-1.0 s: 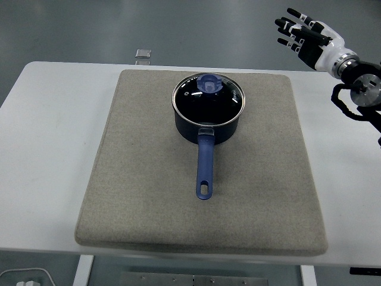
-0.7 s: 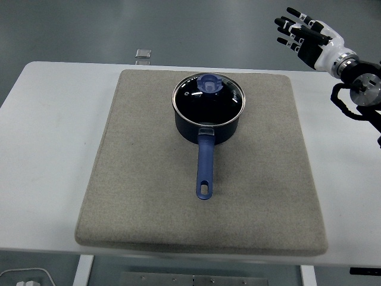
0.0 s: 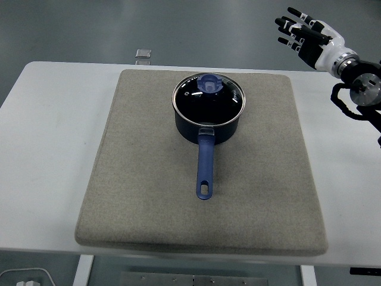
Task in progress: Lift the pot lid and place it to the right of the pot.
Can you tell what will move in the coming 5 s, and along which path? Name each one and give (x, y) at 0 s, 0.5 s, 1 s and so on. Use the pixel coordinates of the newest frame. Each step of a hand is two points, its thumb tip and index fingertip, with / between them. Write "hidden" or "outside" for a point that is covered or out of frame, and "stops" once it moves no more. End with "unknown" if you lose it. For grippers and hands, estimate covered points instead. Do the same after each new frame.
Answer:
white and black robot hand: (277, 22)/(289, 10) (273, 27)/(285, 12) (268, 26)/(279, 3) (240, 41)/(241, 5) (229, 71)/(215, 31) (224, 94)/(195, 62) (223, 98)/(196, 68) (220, 97)/(196, 72) (217, 98)/(195, 76) stops

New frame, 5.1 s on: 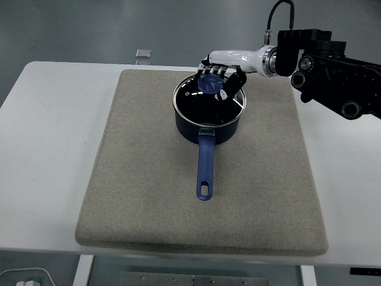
glass pot lid with blue knob: (209, 100) (208, 98) (216, 87) (241, 75) (272, 78) (283, 96) (282, 107) (275, 113) stops
white and black robot hand: (216, 98)/(196, 78) (215, 94)/(195, 75) (222, 83)/(203, 65) (247, 71)/(229, 52) (278, 75)/(262, 56) (288, 95)/(275, 76) (286, 106)/(273, 87) (278, 112)/(266, 93) (276, 113)/(264, 85) (270, 102)/(260, 68) (258, 83)/(254, 50)

